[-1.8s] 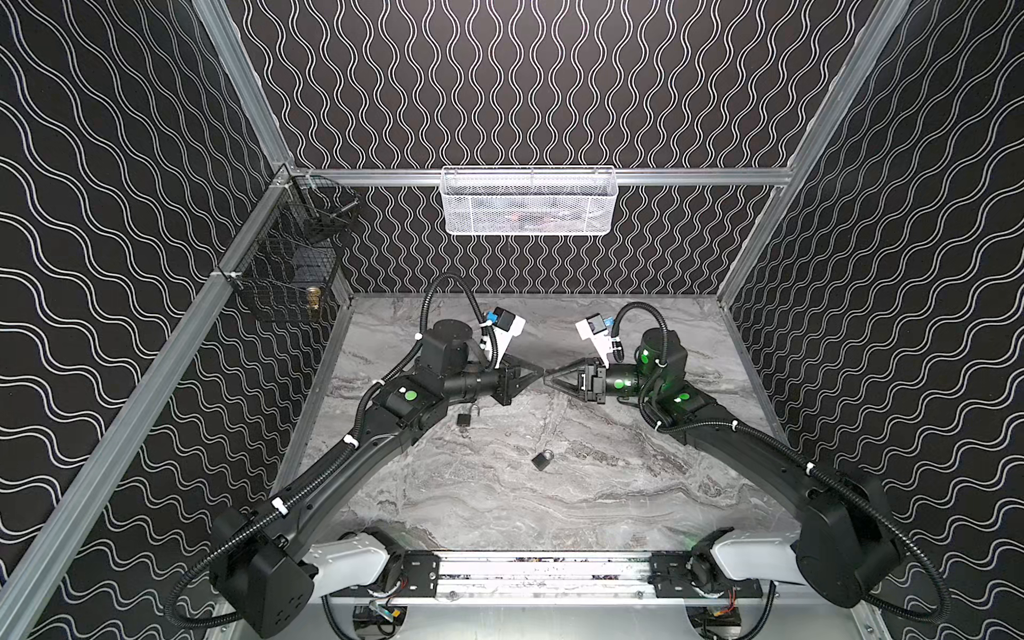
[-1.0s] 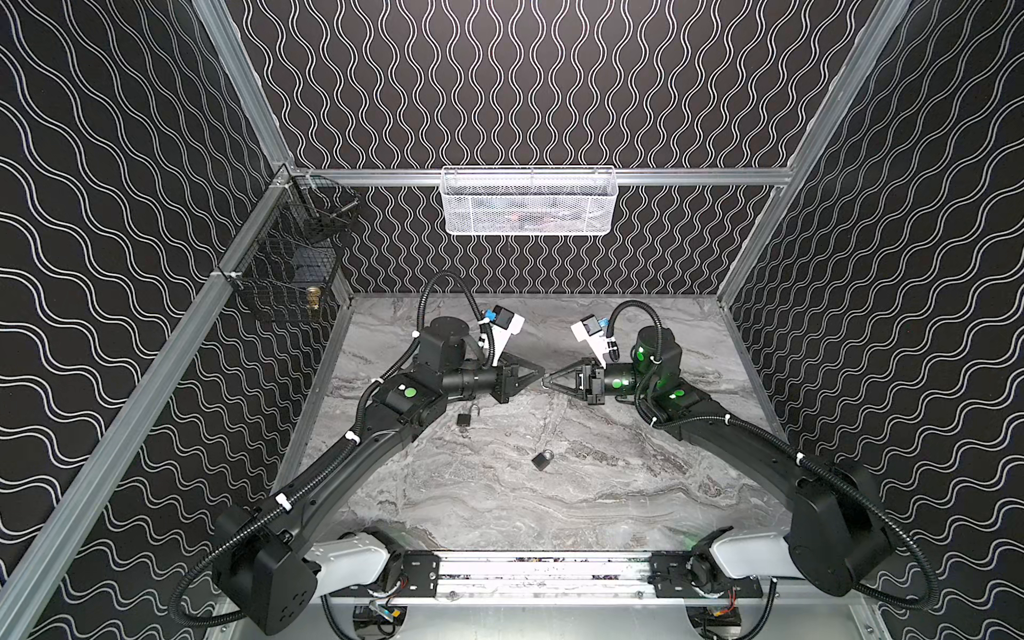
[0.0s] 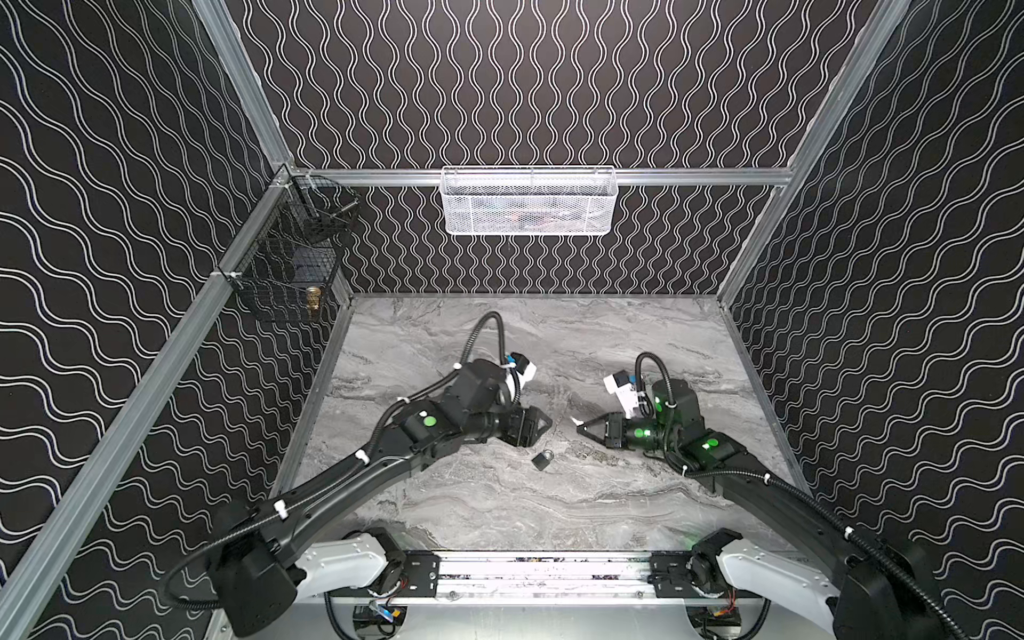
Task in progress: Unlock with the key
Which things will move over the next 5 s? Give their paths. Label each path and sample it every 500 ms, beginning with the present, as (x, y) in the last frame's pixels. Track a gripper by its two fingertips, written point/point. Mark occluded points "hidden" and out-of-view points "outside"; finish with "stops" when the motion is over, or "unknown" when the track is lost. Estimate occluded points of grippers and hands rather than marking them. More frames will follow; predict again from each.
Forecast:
small silver key: (576, 422) (584, 448) (589, 453) (594, 451) hidden hidden hidden (599, 439) (559, 452) (528, 433) hidden
robot's left gripper: (528, 413)/(551, 423) (531, 455)/(555, 469) (535, 452)/(559, 467) (541, 458)/(563, 469) (538, 464)/(559, 472) (539, 468)/(557, 475) (543, 469)/(554, 473) (524, 463)/(537, 466) (510, 417)/(522, 412) stops
robot's right gripper: (578, 426)/(578, 426) (588, 458)/(589, 458) (589, 454)/(589, 454) (596, 449)/(596, 449) (599, 449)/(599, 449) (600, 448)/(601, 449) (601, 447)/(601, 447) (603, 437)/(603, 438) (558, 456)/(559, 456) (526, 431)/(526, 431) (519, 429)/(520, 429)

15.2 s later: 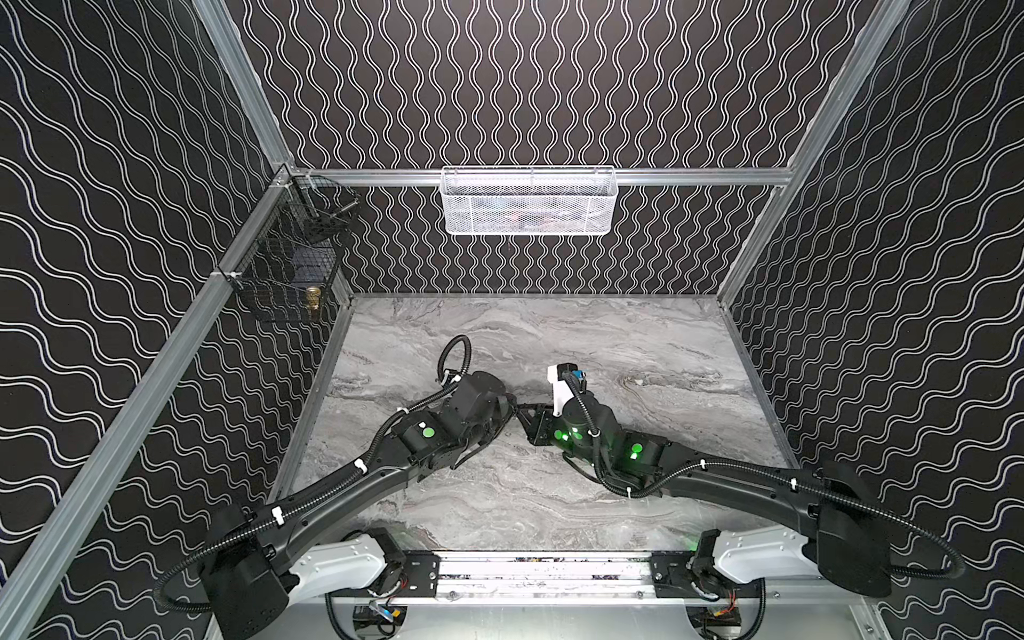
robot's left gripper: (507, 408)/(514, 398) (507, 408)/(515, 398) (506, 407)/(514, 397) (510, 407)/(517, 397) (511, 408)/(518, 397) (514, 403)/(520, 393) (497, 407)/(507, 401) (488, 417)/(500, 421) (503, 414)/(514, 423) stops
robot's right gripper: (516, 407)/(521, 406) (515, 408)/(517, 408) (513, 409)/(514, 409) (516, 408)/(517, 408) (518, 408)/(518, 408) (521, 404)/(521, 404) (535, 392)/(545, 395) (544, 367)/(569, 365) (521, 382)/(547, 372) (511, 390)/(538, 380) (515, 395)/(542, 383)

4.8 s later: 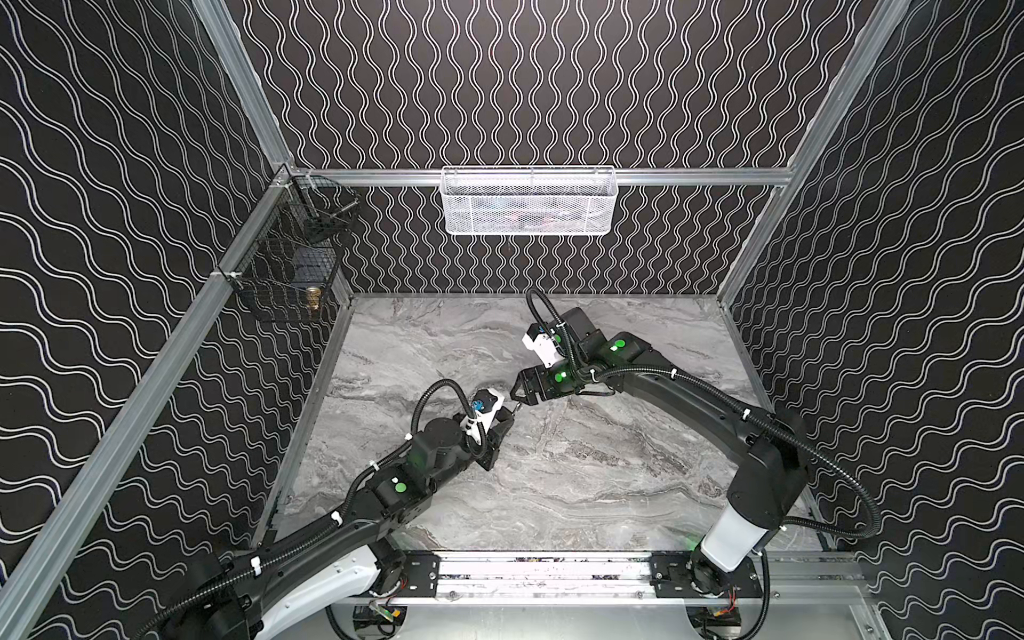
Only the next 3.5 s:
black padlock: (510, 408) (510, 405) (509, 395) hidden hidden hidden hidden (499, 430)
robot's left gripper: (501, 412)/(512, 420) (499, 410)/(510, 418) (497, 398)/(509, 402) (502, 416)/(514, 417) (502, 425)/(513, 426) (498, 429)/(509, 429) (470, 404)/(510, 401) (357, 403)/(397, 392)
robot's right gripper: (512, 395)/(539, 383) (522, 401)/(550, 388) (559, 394)/(591, 388) (573, 395)/(604, 397) (577, 390)/(607, 394) (579, 387)/(608, 391) (603, 369)/(637, 377) (700, 384)/(738, 405)

